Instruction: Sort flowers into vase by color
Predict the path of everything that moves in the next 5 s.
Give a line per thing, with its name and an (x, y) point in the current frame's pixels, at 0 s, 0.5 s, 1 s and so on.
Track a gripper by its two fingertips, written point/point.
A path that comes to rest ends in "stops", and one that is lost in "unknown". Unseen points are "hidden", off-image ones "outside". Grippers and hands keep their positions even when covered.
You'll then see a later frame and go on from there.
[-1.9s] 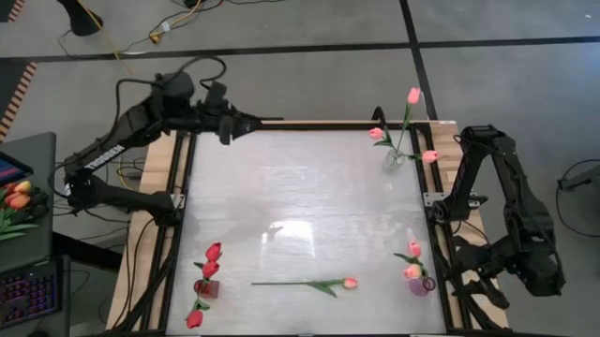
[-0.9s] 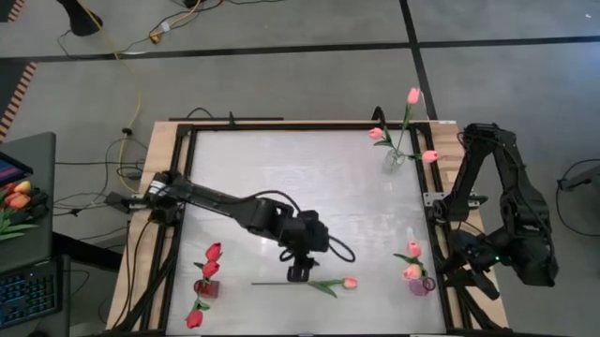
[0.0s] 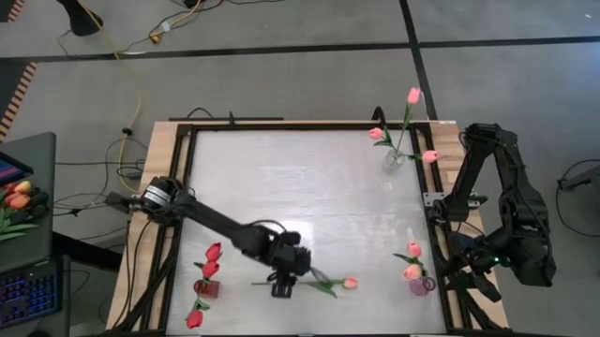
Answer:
pink tulip with green stem: (315, 285) (315, 285) (315, 285) (315, 284) (316, 282) (324, 247) (333, 199) (340, 164) (350, 153) (362, 154) (362, 158)
robot's left gripper: (299, 265)/(297, 279) (298, 272)/(297, 285) (299, 276)/(298, 289) (295, 280)/(295, 287) (296, 280)/(296, 281) (305, 249)/(305, 249) (309, 204)/(309, 204) (320, 182)/(320, 182) (336, 174)/(336, 174) (344, 178)/(344, 178) (343, 182)/(343, 182)
robot's right gripper: (445, 289)/(439, 276) (440, 286)/(435, 274) (440, 287)/(436, 275) (441, 287)/(436, 275) (441, 287)/(436, 275) (441, 288)/(436, 276) (441, 280)/(435, 269) (429, 210)/(423, 198) (416, 193)/(414, 176) (375, 197)/(376, 180) (351, 190)/(352, 169)

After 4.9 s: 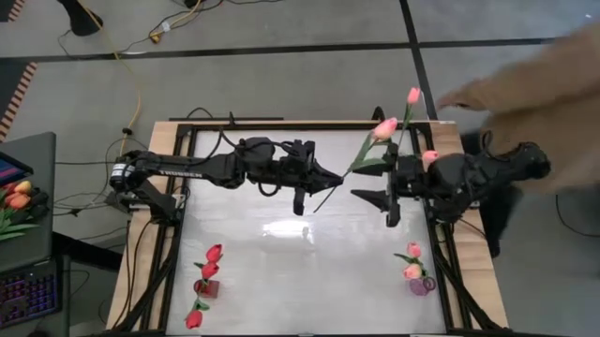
pink tulip with green stem: (362, 157) (361, 160) (361, 160) (362, 161) (376, 161) (425, 168) (459, 186) (443, 225) (446, 234) (447, 246) (447, 254)
robot's left gripper: (343, 181)/(343, 181) (343, 183)/(343, 183) (342, 183)/(342, 183) (343, 182)/(343, 182) (334, 177)/(334, 186) (310, 179)/(310, 188) (303, 182)/(304, 191) (299, 182)/(301, 190) (298, 178)/(301, 186) stops
robot's right gripper: (352, 193)/(352, 172) (340, 187)/(341, 167) (341, 182)/(341, 169) (341, 177)/(341, 173) (349, 174)/(349, 172) (399, 194)/(398, 193) (444, 223)/(442, 223) (443, 254)/(442, 254) (447, 252)/(446, 252) (438, 258)/(438, 257) (435, 264)/(435, 263)

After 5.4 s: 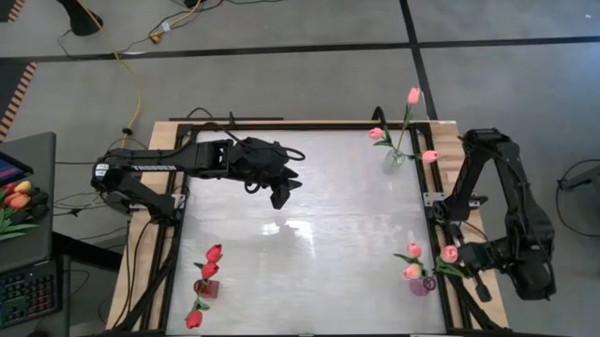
pink tulip with green stem: (446, 264) (445, 272) (443, 278) (440, 277) (436, 275) stops
robot's left gripper: (298, 177)/(301, 184) (298, 177)/(301, 184) (298, 177)/(301, 184) (298, 178)/(301, 185) (298, 178)/(301, 185) (298, 178)/(301, 185) (298, 177)/(301, 185) (295, 178)/(297, 186) (295, 178)/(297, 186) (295, 181)/(297, 190) (295, 187)/(297, 196)
robot's right gripper: (434, 271)/(433, 270) (434, 278)/(433, 277) (432, 281)/(431, 279) (432, 280)/(432, 278) (434, 283)/(432, 274) (446, 292)/(441, 277) (460, 286)/(454, 274) (460, 266)/(459, 265) (446, 241)/(446, 241) (425, 214)/(425, 213) (400, 211)/(400, 211)

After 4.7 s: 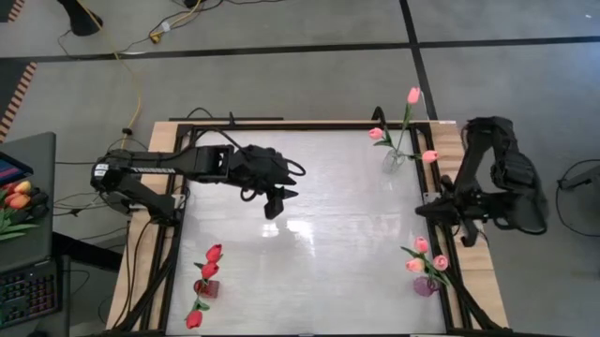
robot's left gripper: (295, 184)/(297, 193) (296, 187)/(297, 196) (285, 181)/(286, 191) (266, 183)/(266, 192) (253, 190)/(253, 199) (249, 191)/(249, 200) (238, 188)/(238, 196) (235, 187)/(235, 194) (237, 189)/(236, 197) (239, 194)/(240, 201) (239, 195)/(239, 202)
robot's right gripper: (416, 211)/(416, 211) (391, 208)/(391, 208) (380, 201)/(380, 201) (374, 201)/(374, 200) (375, 196)/(375, 196) (376, 197)/(376, 196) (378, 196)/(378, 196) (379, 194)/(379, 193) (375, 197)/(375, 197) stops

